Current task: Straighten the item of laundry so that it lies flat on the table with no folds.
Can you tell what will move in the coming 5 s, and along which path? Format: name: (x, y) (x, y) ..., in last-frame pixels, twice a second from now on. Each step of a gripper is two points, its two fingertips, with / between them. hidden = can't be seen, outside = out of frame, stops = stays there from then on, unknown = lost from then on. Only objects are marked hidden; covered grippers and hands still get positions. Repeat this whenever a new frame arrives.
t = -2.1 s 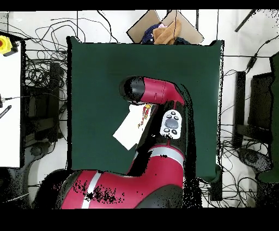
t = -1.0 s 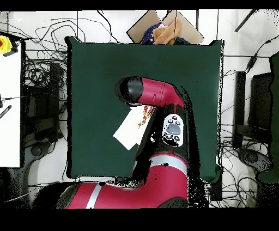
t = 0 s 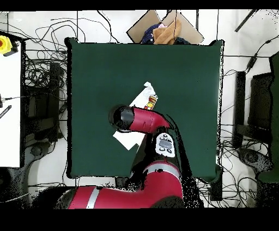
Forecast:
white printed T-shirt: (139, 122) (139, 122) (139, 122) (139, 122) (139, 122) (139, 122) (139, 122) (139, 122) (138, 122) (136, 122) (131, 123)
gripper: (125, 117)/(133, 118) (121, 117)/(129, 117) (120, 118)/(127, 119) (118, 121)/(118, 121) (123, 121)/(123, 121) (124, 119)/(131, 119) (124, 117)/(131, 117) (125, 117)/(129, 117) (126, 117)/(126, 117) (124, 120)/(124, 120) (112, 126)/(112, 126)

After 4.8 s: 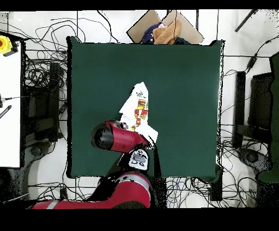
white printed T-shirt: (134, 122) (127, 124) (116, 128) (115, 129) (114, 129) (114, 129) (114, 129) (114, 129) (114, 129) (113, 131) (112, 137)
gripper: (120, 123)/(120, 123) (103, 129)/(103, 129) (91, 135)/(91, 135) (83, 134)/(90, 134) (74, 131)/(82, 131) (63, 133)/(72, 133) (70, 138)/(79, 138) (94, 139)/(102, 139) (113, 126)/(121, 127) (121, 131)/(129, 132) (116, 151)/(123, 151)

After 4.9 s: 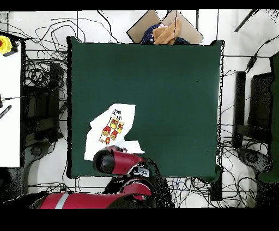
gripper: (116, 149)/(123, 149) (118, 151)/(125, 151) (118, 151)/(124, 151) (121, 150)/(121, 150) stops

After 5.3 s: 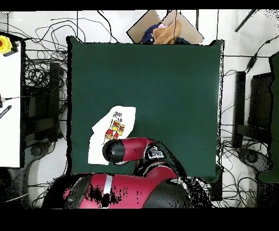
white printed T-shirt: (113, 138) (113, 137) (115, 134) (122, 123) (128, 114) (129, 112) (129, 112) (131, 111) (136, 112) (138, 113) (139, 122)
gripper: (122, 150)/(122, 150) (122, 150)/(122, 150) (123, 148)/(123, 148) (137, 126)/(137, 126) (142, 115)/(142, 115) (141, 111)/(141, 111) (143, 111)/(143, 111) (149, 111)/(149, 111) (154, 112)/(154, 112) (154, 116)/(154, 116) (152, 129)/(152, 129)

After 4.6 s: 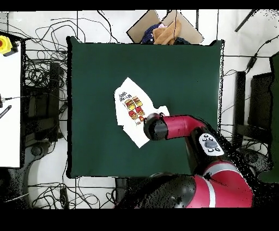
white printed T-shirt: (139, 114) (139, 126) (139, 137) (138, 142) (137, 142) (136, 141) (136, 140) (136, 140) (136, 140) (138, 138) (137, 134)
gripper: (154, 118)/(154, 118) (150, 134)/(150, 134) (146, 152)/(146, 152) (142, 157)/(148, 154) (137, 155)/(143, 152) (127, 149)/(133, 147) (124, 148)/(130, 146) (124, 148)/(131, 146) (125, 147)/(132, 146) (131, 143)/(138, 143) (131, 134)/(138, 134)

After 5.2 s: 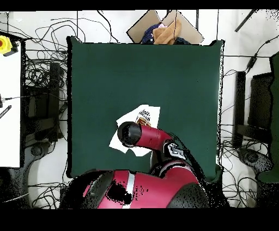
white printed T-shirt: (137, 132) (133, 131) (123, 132) stops
gripper: (127, 131)/(134, 132) (119, 130)/(126, 130) (103, 135)/(111, 134) (102, 139)/(109, 138) (105, 138)/(112, 137) (104, 137)/(111, 137) (102, 137)/(109, 137) (98, 142)/(106, 142) (110, 125)/(117, 126) (123, 114)/(130, 115) (129, 118)/(136, 119)

